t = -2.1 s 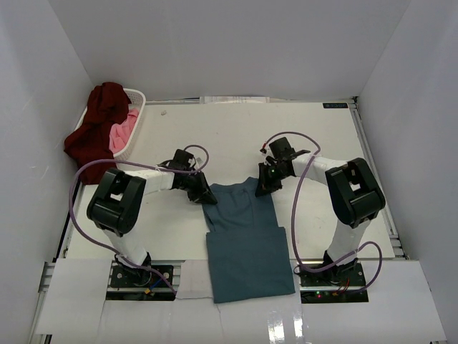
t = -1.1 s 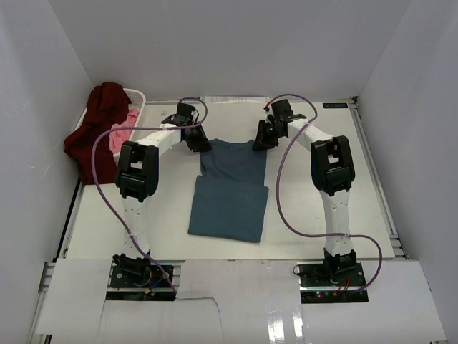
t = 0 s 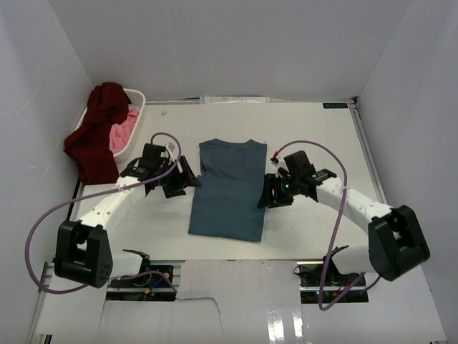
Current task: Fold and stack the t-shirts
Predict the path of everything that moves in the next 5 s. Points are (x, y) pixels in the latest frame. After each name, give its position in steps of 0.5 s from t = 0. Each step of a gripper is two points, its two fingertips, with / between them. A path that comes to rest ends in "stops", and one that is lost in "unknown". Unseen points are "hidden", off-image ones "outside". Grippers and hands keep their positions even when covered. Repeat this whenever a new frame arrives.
blue t-shirt: (230, 191) (230, 191) (230, 191) (230, 191) (234, 193) (236, 192) (237, 188) (237, 178) (236, 169) (235, 161) (237, 154)
robot's left gripper: (186, 192)/(201, 184) (183, 229)/(197, 219) (185, 236)/(197, 225) (191, 231)/(193, 229) (200, 234)/(200, 234) (203, 238)/(203, 238) (209, 226)/(209, 226) (200, 194)/(200, 194) (204, 171)/(204, 171) (202, 147)/(202, 147) (207, 137)/(207, 137)
robot's right gripper: (258, 206)/(267, 206) (255, 234)/(265, 235) (254, 233)/(258, 234) (256, 234)/(256, 234) (262, 236)/(262, 236) (270, 235)/(270, 235) (269, 224)/(269, 224) (268, 198)/(268, 199) (262, 174)/(262, 174) (264, 153)/(264, 153) (263, 139)/(264, 140)

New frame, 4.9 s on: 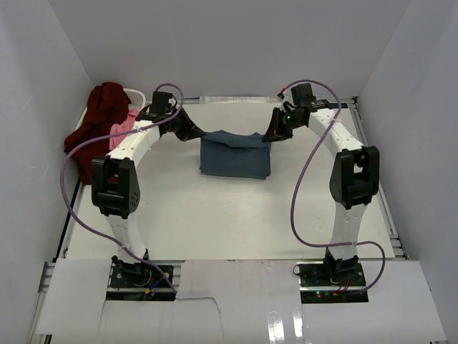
blue t-shirt: (235, 155) (240, 153) (240, 146) (242, 147) (242, 147) (240, 152) (232, 167) (232, 165) (233, 163) (239, 163) (241, 162)
robot's left gripper: (204, 134)/(204, 134) (211, 136)/(211, 136) (216, 116)/(216, 116) (220, 119)/(220, 119) (221, 133)/(221, 133) (214, 155)/(214, 155) (208, 172)/(208, 172) (208, 143)/(208, 143) stops
robot's right gripper: (263, 141)/(264, 141) (266, 139)/(267, 139) (269, 146)/(269, 146) (271, 142)/(271, 142) (269, 143)/(269, 143) (260, 142)/(260, 142) (253, 157)/(253, 157) (255, 148)/(255, 148) (261, 151)/(261, 151) (271, 155)/(271, 155) (273, 156)/(273, 156)

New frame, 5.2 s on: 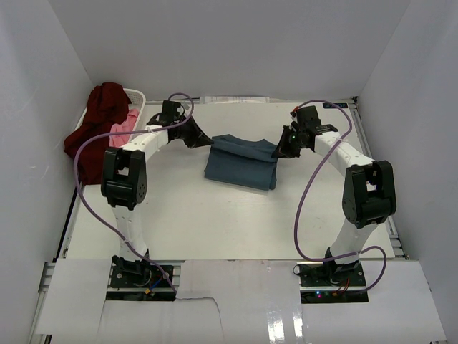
blue t-shirt: (243, 162) (245, 160) (247, 159) (244, 164) (240, 169) (237, 174) (234, 199) (234, 200) (232, 196) stops
robot's left gripper: (212, 142)/(212, 142) (216, 137)/(219, 133) (214, 138)/(223, 127) (225, 135)/(232, 129) (231, 147)/(235, 144) (213, 167)/(218, 164) (202, 203)/(207, 200) (203, 213)/(209, 210) (205, 214)/(210, 211) (212, 174)/(218, 172) (234, 179)/(234, 179)
robot's right gripper: (274, 156)/(274, 156) (276, 151)/(279, 152) (276, 149)/(287, 152) (273, 154)/(284, 157) (271, 153)/(281, 156) (263, 162)/(271, 164) (263, 200)/(273, 200) (259, 193)/(268, 193) (255, 179)/(265, 178) (258, 175)/(258, 175) (238, 203)/(238, 203)

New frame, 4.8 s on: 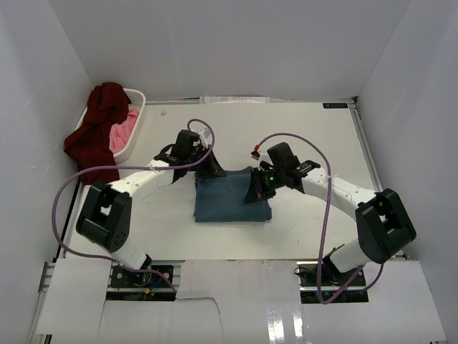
blue t-shirt: (232, 196) (232, 196) (232, 196) (232, 196) (232, 196) (232, 196) (232, 195) (232, 195) (232, 195) (232, 194) (239, 186)
robot's left gripper: (226, 174)/(226, 174) (239, 178)/(239, 178) (238, 181)/(238, 181) (237, 165)/(237, 165) (234, 183)/(234, 183) (233, 198)/(233, 198) (232, 201)/(232, 201) (230, 174)/(233, 173) (188, 176)/(191, 174) (145, 166)/(148, 163) (135, 155)/(139, 152)
robot's right gripper: (245, 201)/(245, 201) (233, 212)/(233, 212) (232, 221)/(232, 221) (232, 194)/(232, 194) (245, 189)/(245, 189) (246, 193)/(246, 193) (247, 191)/(247, 191) (244, 174)/(246, 174) (227, 176)/(228, 176) (226, 200)/(226, 200) (236, 193)/(236, 193)

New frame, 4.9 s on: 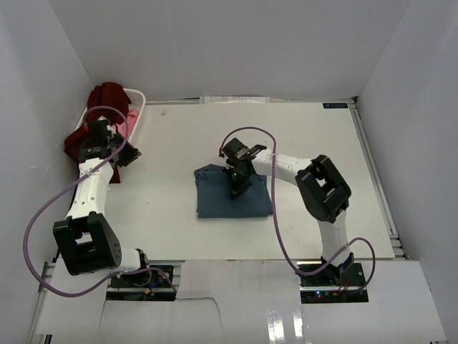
blue t-shirt: (233, 192) (271, 150) (294, 134) (307, 131) (321, 129) (326, 127) (328, 127) (330, 124) (332, 118) stops
robot's right gripper: (233, 197)/(233, 197) (273, 150)/(273, 150) (311, 133)/(311, 133) (327, 125)/(332, 129) (310, 114)/(321, 117) (318, 146)/(329, 148) (324, 157)/(324, 157) (319, 149)/(319, 149) (313, 136)/(314, 136) (306, 121)/(312, 122) (256, 155)/(273, 150)

